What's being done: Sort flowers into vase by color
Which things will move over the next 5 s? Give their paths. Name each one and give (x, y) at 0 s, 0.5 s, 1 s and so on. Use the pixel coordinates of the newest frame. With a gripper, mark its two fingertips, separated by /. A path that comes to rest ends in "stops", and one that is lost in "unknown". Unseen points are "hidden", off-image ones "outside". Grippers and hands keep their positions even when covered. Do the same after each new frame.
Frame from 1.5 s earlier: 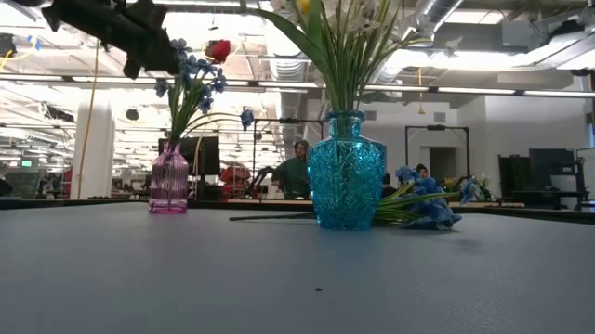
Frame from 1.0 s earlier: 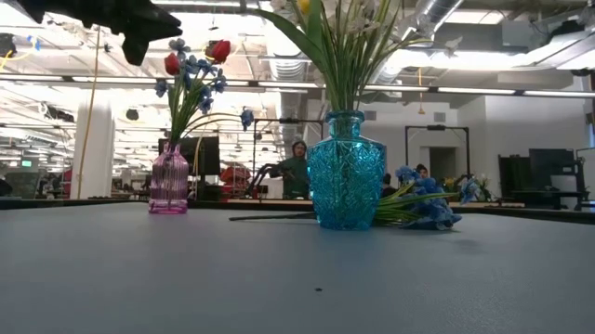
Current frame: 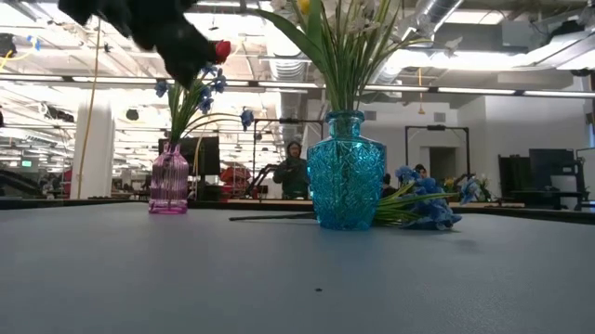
blue flower bunch with dark stem: (387, 203) (387, 203) (387, 203) (386, 203) (384, 203) (383, 203) (380, 202) (339, 183) hidden hidden hidden
robot's left gripper: (217, 54)/(213, 47) (238, 186)/(235, 186) (255, 212)/(252, 212) (248, 217)/(244, 218) (265, 192)/(262, 193) (242, 216)/(236, 218) (228, 238)/(227, 238) (232, 175)/(232, 175) (250, 86)/(250, 86) outside outside

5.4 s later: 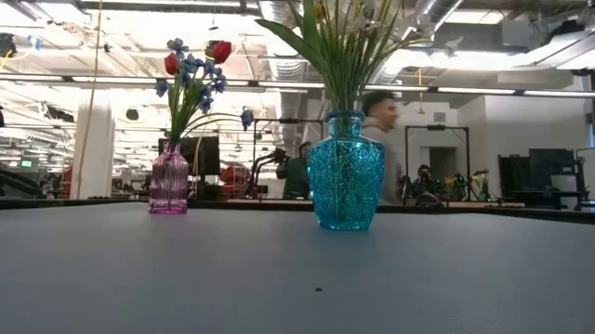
blue flower bunch with dark stem: hidden hidden hidden hidden hidden hidden hidden hidden hidden (147, 10) (136, 42)
robot's left gripper: outside outside outside outside outside outside outside outside outside (159, 36)/(159, 36) (153, 81)/(153, 81)

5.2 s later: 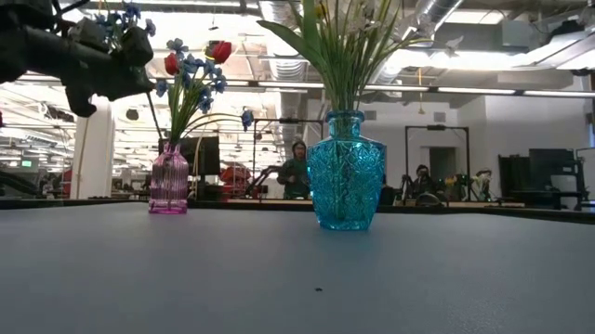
blue flower bunch with dark stem: (132, 55) (139, 56) (147, 67) (162, 89) (172, 102) (176, 105) (178, 103) (176, 101) stops
robot's left gripper: (155, 85)/(155, 85) (161, 86)/(161, 86) (166, 95)/(166, 95) (175, 107)/(175, 107) (179, 132)/(179, 132) (180, 136)/(182, 136) (181, 131)/(186, 128) (170, 130)/(174, 127) (163, 117)/(167, 113) (153, 83)/(154, 74) (145, 79)/(144, 68)

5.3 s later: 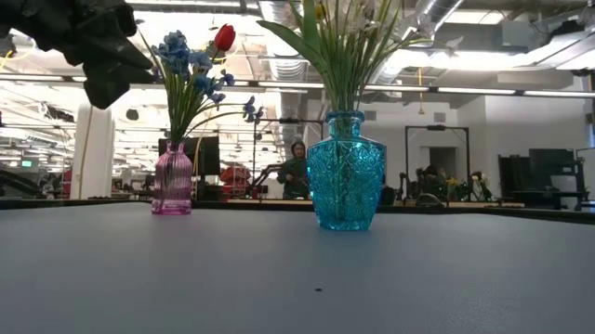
robot's left gripper: (152, 79)/(150, 68) (168, 78)/(167, 68) (176, 91)/(176, 84) (173, 104)/(172, 97) (154, 104)/(154, 104) (160, 106)/(160, 106) stops
robot's right gripper: outside outside (490, 59)/(490, 59) (467, 95)/(467, 95) (472, 91)/(472, 92) (466, 96)/(465, 96) stops

